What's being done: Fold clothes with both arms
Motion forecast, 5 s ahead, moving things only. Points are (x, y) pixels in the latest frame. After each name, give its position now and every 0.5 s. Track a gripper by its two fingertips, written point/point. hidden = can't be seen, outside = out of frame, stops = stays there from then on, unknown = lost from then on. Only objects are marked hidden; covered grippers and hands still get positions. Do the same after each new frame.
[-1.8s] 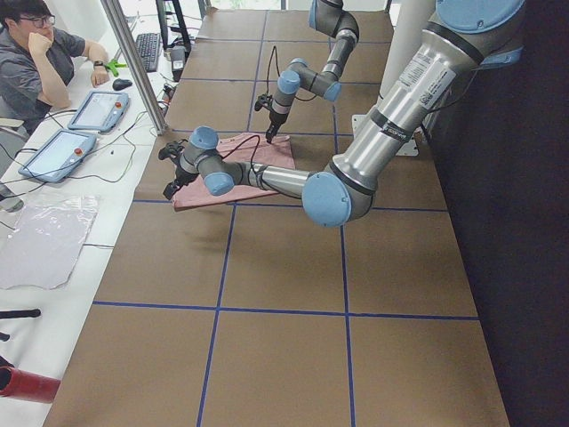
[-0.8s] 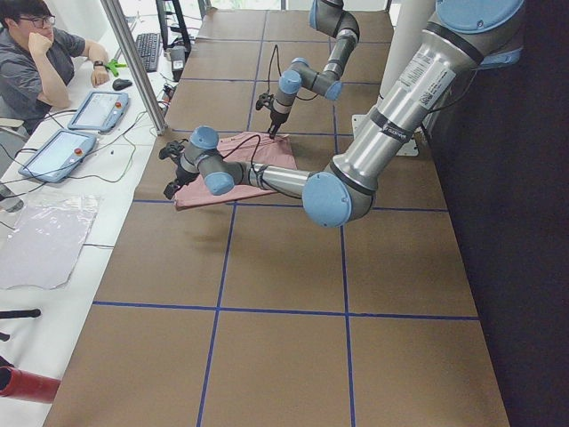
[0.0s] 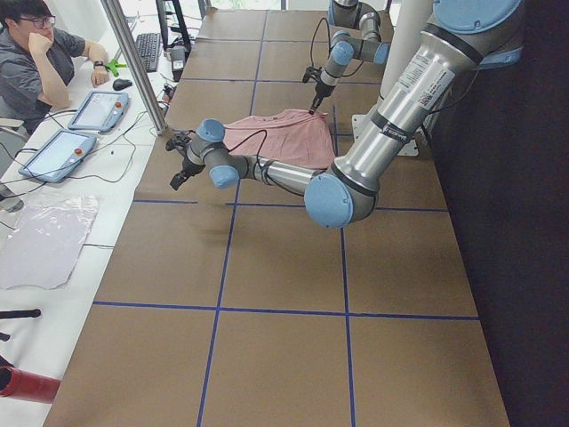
pink shirt: (278, 142) (279, 142) (280, 142) (280, 141) (280, 141) (280, 141) (280, 141) (281, 141) (285, 135) (289, 130) (288, 130)
robot's left gripper: (175, 189)/(191, 177) (208, 175)/(220, 159) (281, 160)/(286, 141) (331, 162)/(328, 146) (342, 162)/(337, 150) (341, 164)/(338, 155) (340, 167)/(337, 159) (339, 165)/(338, 162) (338, 157)/(338, 157) (340, 132)/(340, 132) (338, 106)/(338, 106)
robot's right gripper: (309, 115)/(309, 115) (317, 113)/(317, 112) (316, 112)/(316, 112) (315, 111)/(315, 111) (315, 111)/(315, 111) (315, 111)/(315, 111) (315, 111)/(315, 111) (315, 111)/(315, 111) (314, 110)/(314, 110) (320, 91)/(321, 90) (326, 83)/(326, 82)

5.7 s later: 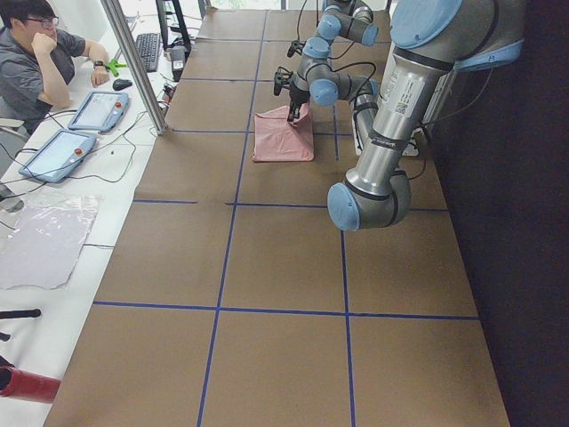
robot's left gripper: (289, 121)/(289, 121) (266, 135)/(266, 135) (246, 146)/(249, 139) (243, 145)/(253, 130) (220, 157)/(239, 145) (212, 213)/(236, 198) (233, 273)/(249, 248) (268, 307)/(278, 275) (265, 310)/(275, 279) stops
robot's right gripper: (295, 92)/(295, 91) (272, 102)/(272, 101) (248, 106)/(252, 98) (244, 92)/(247, 80) (244, 46)/(242, 35) (268, 17)/(265, 7) (285, 9)/(285, 0) (290, 9)/(290, 1) stops

